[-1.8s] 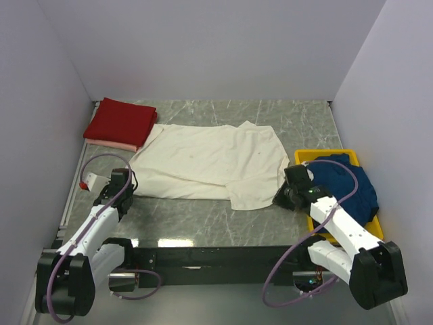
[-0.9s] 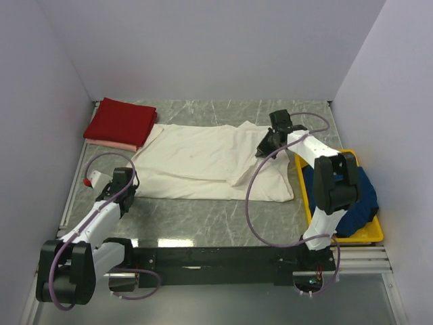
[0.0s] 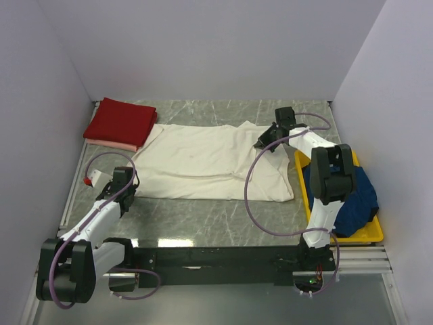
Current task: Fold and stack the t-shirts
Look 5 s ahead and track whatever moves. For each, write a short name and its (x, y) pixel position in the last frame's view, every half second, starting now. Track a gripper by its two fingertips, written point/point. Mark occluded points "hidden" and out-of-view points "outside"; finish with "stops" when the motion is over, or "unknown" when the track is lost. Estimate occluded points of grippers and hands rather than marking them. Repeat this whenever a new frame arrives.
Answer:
robot's right gripper: (255, 146)/(255, 146) (258, 142)/(262, 147) (250, 172)/(256, 177) (246, 175)/(250, 178) (242, 161)/(242, 161) (229, 148)/(229, 148) (226, 150)/(233, 152) (229, 145)/(235, 146) (228, 150)/(233, 150) (229, 151)/(229, 151) (220, 155)/(220, 155)

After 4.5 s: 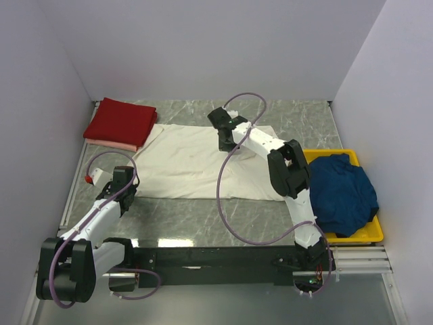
white t-shirt: (212, 162) (212, 162) (212, 162) (212, 162) (212, 162) (213, 164) (213, 172) (213, 176) stops
robot's left gripper: (128, 190)/(128, 190) (128, 190)/(128, 190) (128, 189)/(128, 189) (127, 186)/(127, 186) (128, 186)/(128, 186) (125, 189)/(125, 189) (116, 197)/(116, 197) (111, 184)/(116, 173) (149, 138)/(159, 134) (155, 137)/(163, 135) (155, 142)/(161, 140)
robot's right gripper: (229, 151)/(229, 151) (220, 154)/(220, 154) (243, 155)/(250, 156) (279, 191)/(284, 195) (282, 195)/(289, 201) (293, 193)/(293, 193) (298, 197)/(298, 197) (290, 180)/(303, 194) (261, 135)/(273, 142) (255, 128)/(266, 134) (255, 123)/(266, 128)

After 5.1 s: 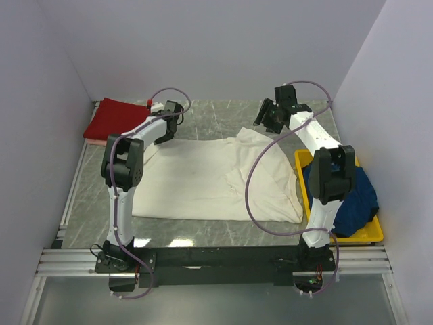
white t-shirt: (213, 179) (213, 179) (213, 179) (213, 179) (213, 179) (213, 179) (213, 179) (213, 179) (213, 179) (213, 178) (214, 169)
robot's left gripper: (155, 142)/(161, 141) (158, 144)/(160, 143) (153, 145)/(153, 145) (155, 143)/(155, 143) (156, 141)/(156, 141) (156, 139)/(156, 139) (149, 132)/(149, 132) (151, 133)/(151, 133) (152, 133)/(152, 133) (150, 132)/(150, 132) (150, 118)/(150, 118)
robot's right gripper: (255, 124)/(266, 130) (255, 127)/(266, 132) (255, 125)/(266, 129) (247, 127)/(257, 130) (245, 132)/(252, 133) (255, 133)/(255, 133) (261, 119)/(267, 121) (244, 128)/(257, 131) (249, 135)/(251, 136) (259, 133)/(259, 133) (269, 121)/(269, 121)

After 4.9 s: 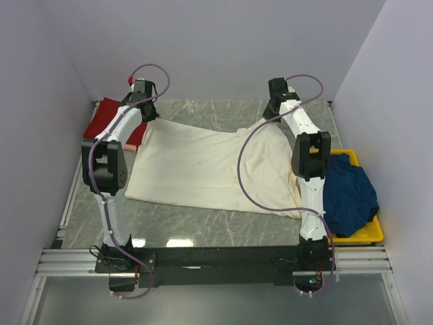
robot's left gripper: (150, 119)/(150, 119) (151, 119)/(151, 119) (149, 121)/(149, 121) (141, 118)/(143, 118) (150, 112)/(157, 110) (152, 123)/(158, 122) (155, 121)/(155, 121) (151, 118)/(151, 118) (144, 120)/(144, 120) (140, 132)/(140, 132) (136, 141)/(136, 141)
robot's right gripper: (269, 121)/(269, 121) (267, 117)/(267, 117) (275, 122)/(275, 122) (273, 141)/(273, 141) (273, 140)/(273, 140) (272, 138)/(272, 138) (272, 138)/(272, 138) (275, 144)/(275, 144) (277, 156)/(277, 156) (276, 167)/(276, 167) (274, 175)/(274, 175)

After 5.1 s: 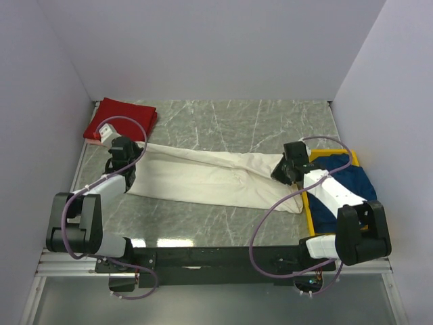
robot's left gripper: (135, 143)/(135, 143) (129, 157)/(130, 155) (132, 150)/(136, 145) (156, 153)/(158, 152) (157, 158)/(158, 156) (156, 161)/(157, 160) (156, 163)/(157, 162) (156, 162)/(157, 162) (157, 163)/(157, 162) (156, 164)/(156, 163) (156, 162)/(159, 159)
robot's right gripper: (273, 176)/(273, 176) (270, 182)/(271, 182) (265, 162)/(272, 166) (251, 155)/(259, 158) (244, 158)/(253, 160) (249, 163)/(249, 163) (242, 153)/(253, 155) (247, 158)/(248, 158) (252, 161)/(252, 161) (248, 177)/(248, 177) (236, 184)/(238, 186)

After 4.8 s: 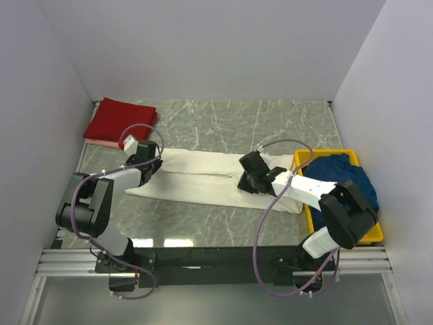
robot's left gripper: (156, 163)/(156, 162) (177, 158)/(183, 154) (230, 170)/(238, 172) (233, 182)/(241, 184) (237, 186)/(237, 186) (234, 185)/(234, 185) (231, 187)/(231, 187) (232, 180)/(236, 181) (242, 191)/(243, 192) (238, 199)/(238, 200) (211, 171)/(211, 171)
robot's right gripper: (240, 186)/(240, 186) (245, 170)/(255, 174) (267, 170)/(277, 176) (266, 175)/(273, 179) (270, 180)/(270, 180) (274, 186)/(274, 186) (273, 197)/(277, 200) (269, 183)/(278, 189) (266, 190)/(273, 194) (266, 192)/(273, 196) (264, 179)/(271, 183)

